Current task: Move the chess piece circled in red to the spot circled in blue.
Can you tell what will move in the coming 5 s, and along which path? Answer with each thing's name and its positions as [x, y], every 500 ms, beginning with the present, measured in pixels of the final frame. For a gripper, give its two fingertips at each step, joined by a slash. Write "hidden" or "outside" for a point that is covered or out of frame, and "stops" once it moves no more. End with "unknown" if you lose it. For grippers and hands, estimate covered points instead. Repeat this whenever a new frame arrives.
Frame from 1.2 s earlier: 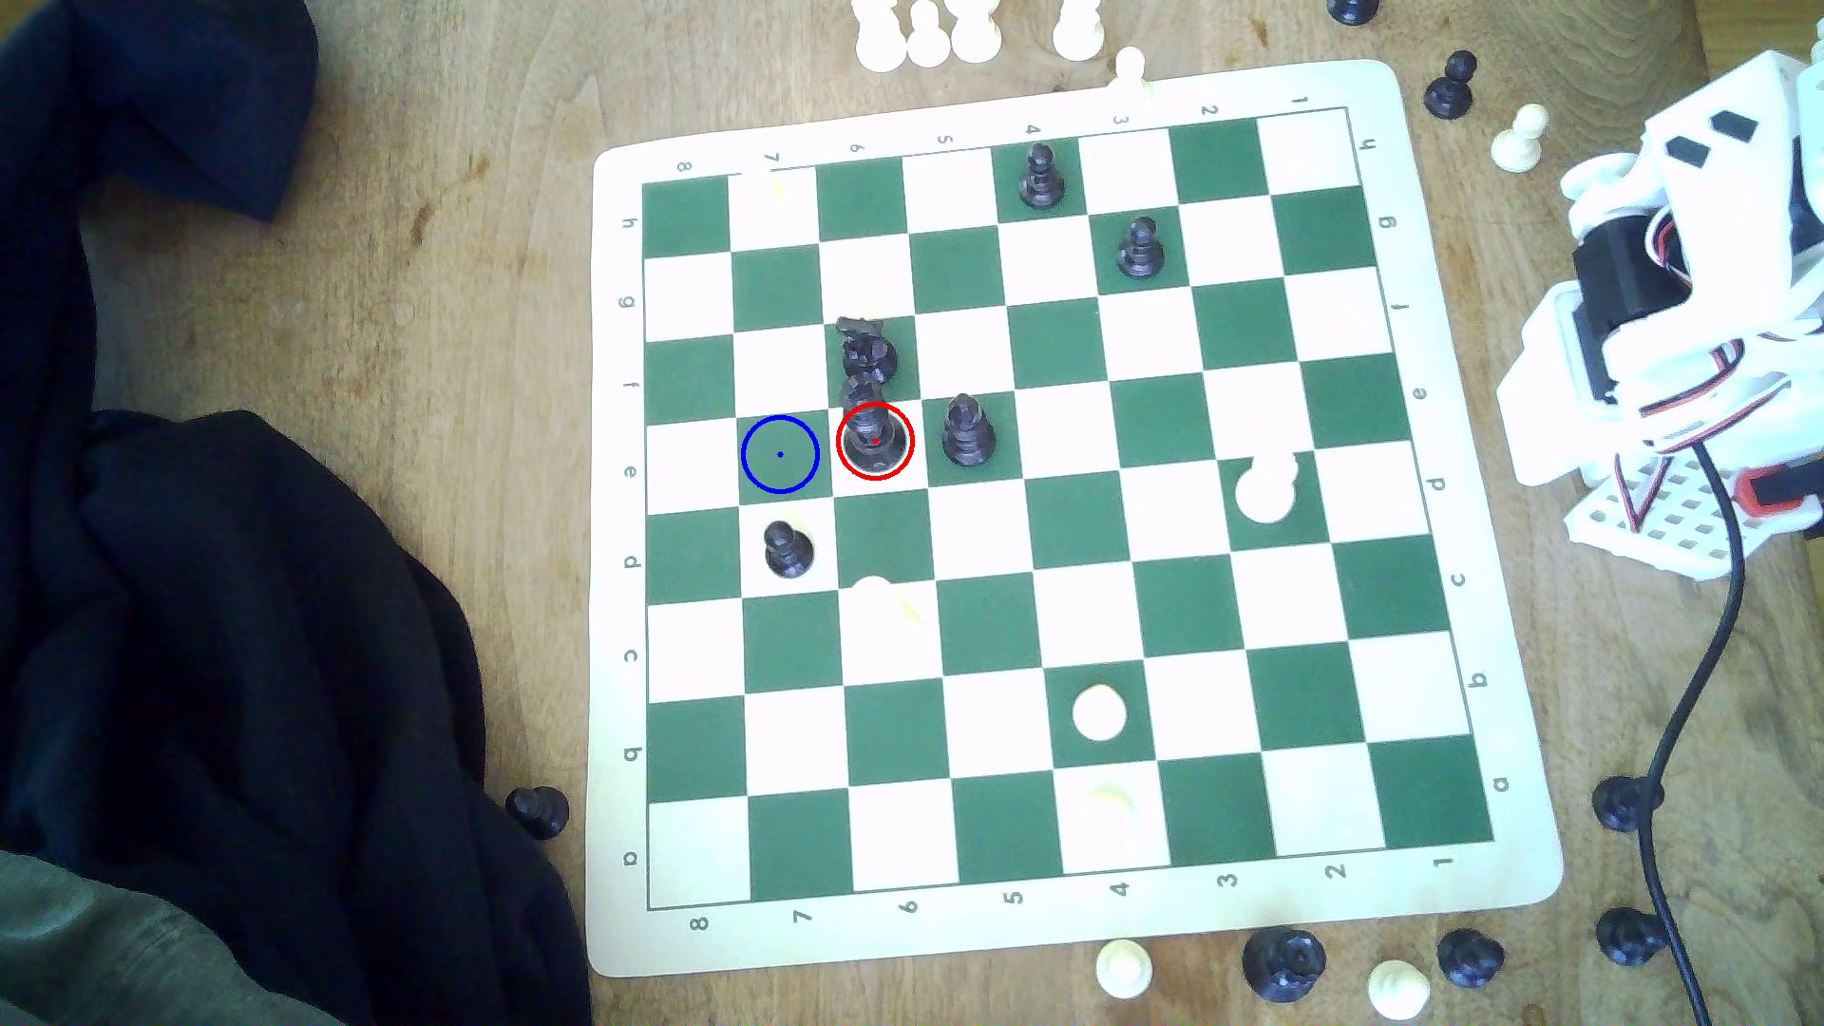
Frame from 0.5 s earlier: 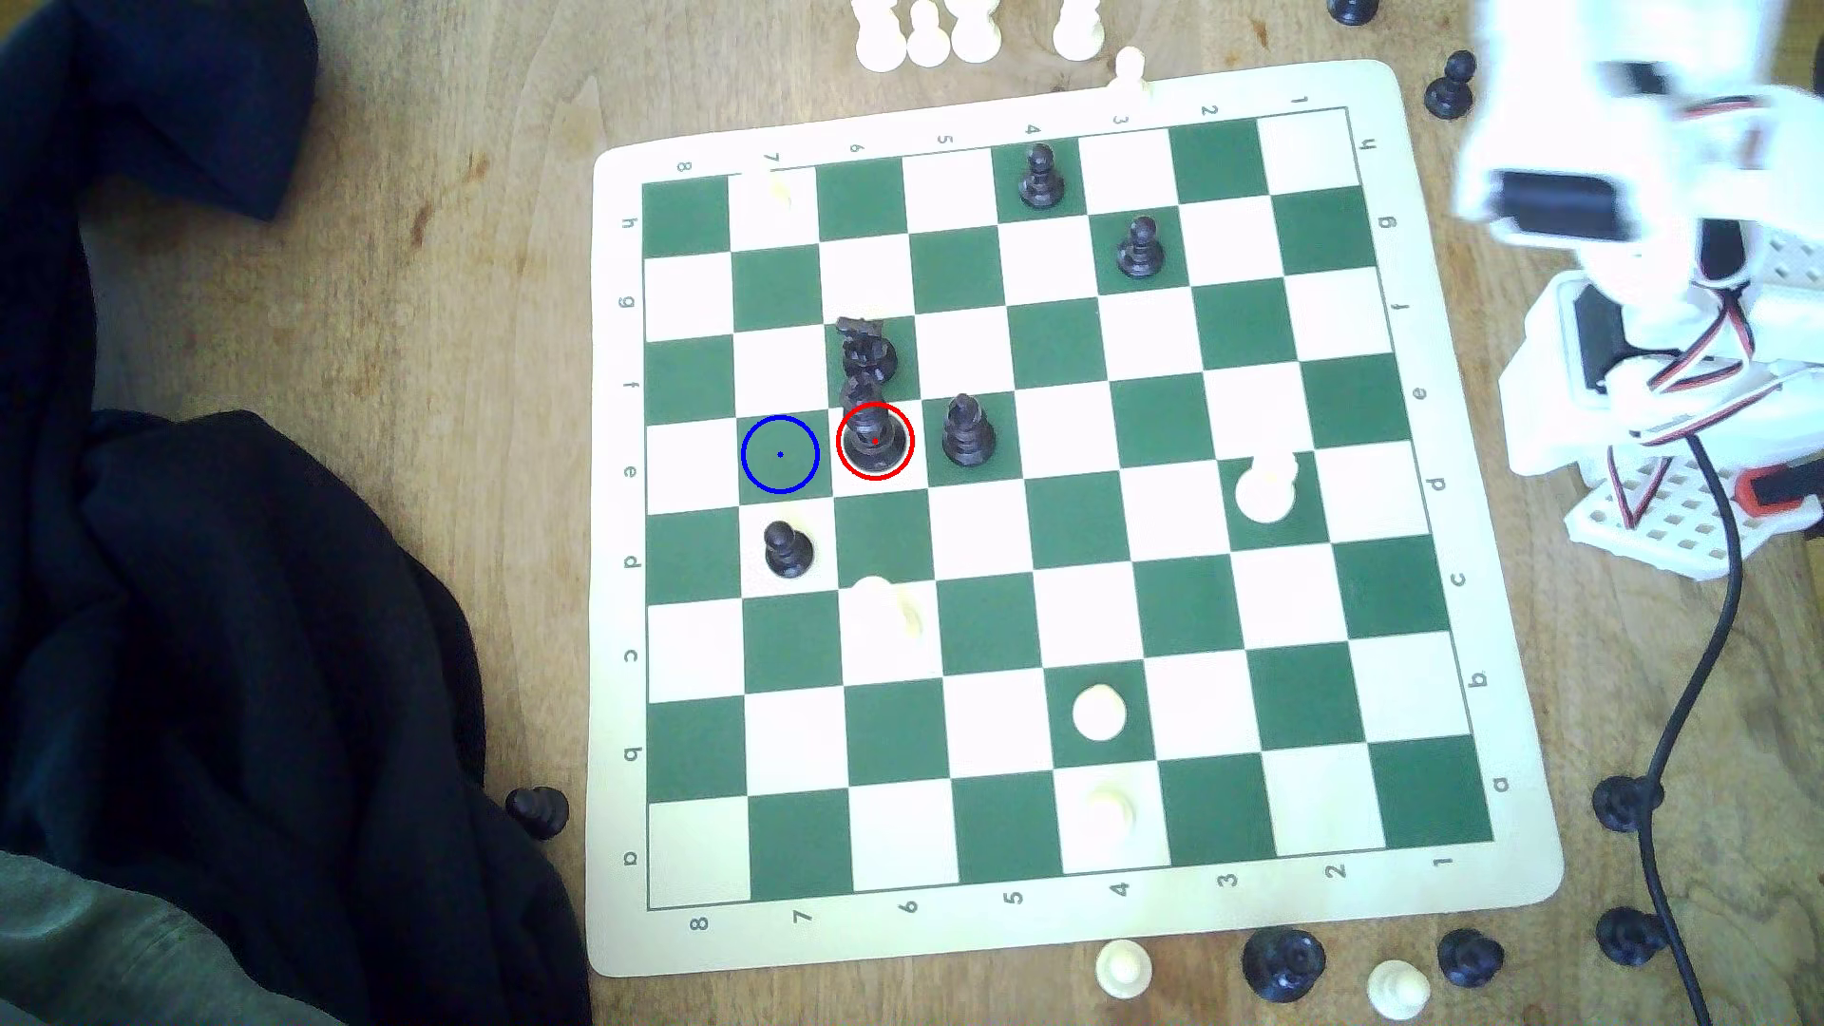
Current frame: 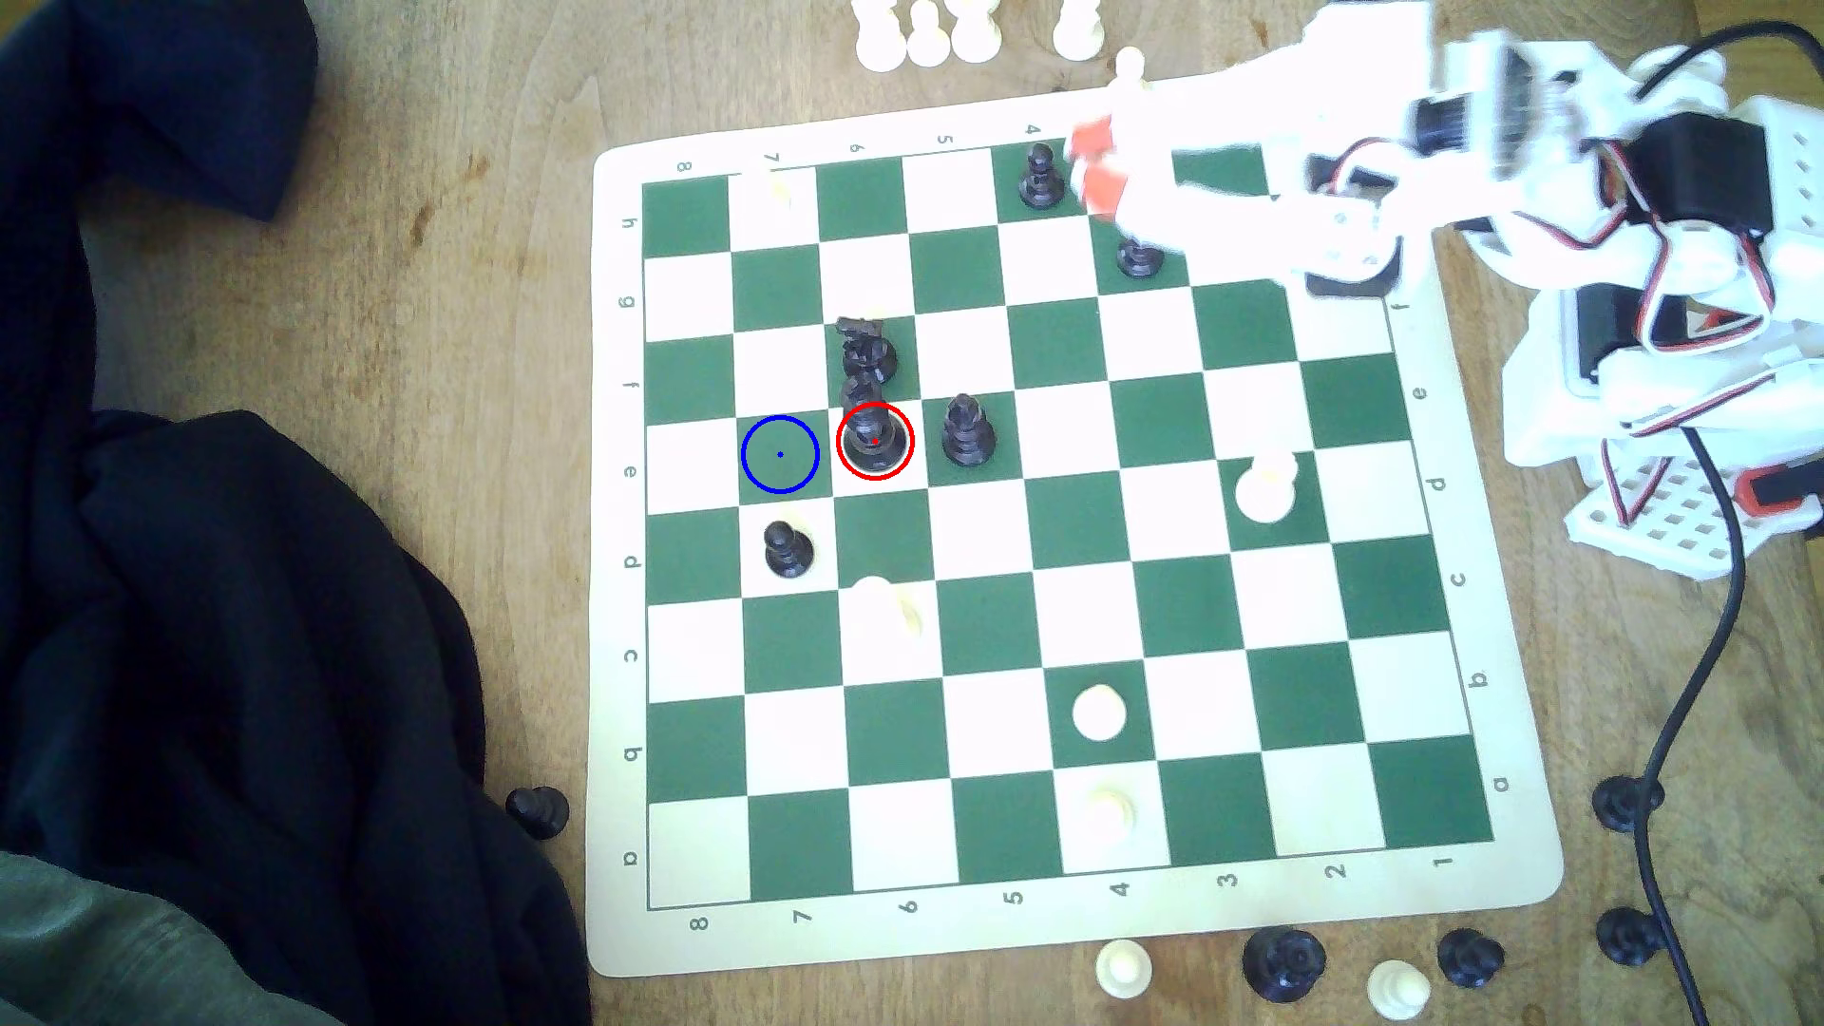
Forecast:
black chess king: [872, 430] [872, 430] [872, 430] [872, 430] [872, 430] [872, 430] [872, 430] [856, 420] [807, 421] [772, 449] [774, 453]
gripper: [1073, 197]/[1073, 190] [944, 265]/[943, 242] [845, 335]/[847, 278] [832, 354]/[837, 294] [841, 400]/[844, 349] [826, 421]/[827, 377] [839, 432]/[840, 391] [850, 433]/[850, 414] [828, 406]/[827, 387] [814, 477]/[811, 459] [807, 453]/[805, 435]

